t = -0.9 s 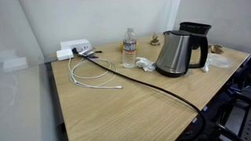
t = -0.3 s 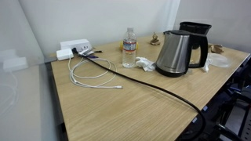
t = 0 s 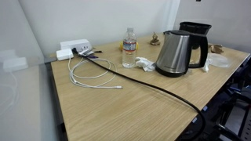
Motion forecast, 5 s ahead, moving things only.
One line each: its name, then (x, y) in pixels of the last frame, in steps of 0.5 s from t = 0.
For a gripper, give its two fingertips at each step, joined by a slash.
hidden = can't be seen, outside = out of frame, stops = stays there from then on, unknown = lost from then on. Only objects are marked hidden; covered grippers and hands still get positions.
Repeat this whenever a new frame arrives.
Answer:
gripper: (197, 2)/outside (207, 19)/(185, 18) (207, 20)/(185, 18) (207, 37)/(187, 34) (197, 50)/(181, 46) (192, 55)/(177, 50) (191, 57)/(176, 52) (193, 59)/(178, 54) (195, 62)/(180, 57) (192, 62)/(180, 58) (189, 61)/(181, 58)

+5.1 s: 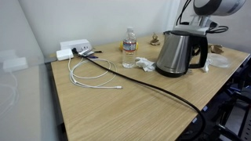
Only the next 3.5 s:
gripper: (189, 61)/(181, 58) (188, 57)/(180, 54) (189, 43)/(180, 41) (179, 37)/(173, 35) (173, 41)/(170, 38) (170, 46)/(168, 43) (169, 45)/(167, 42) (169, 42)/(166, 37)

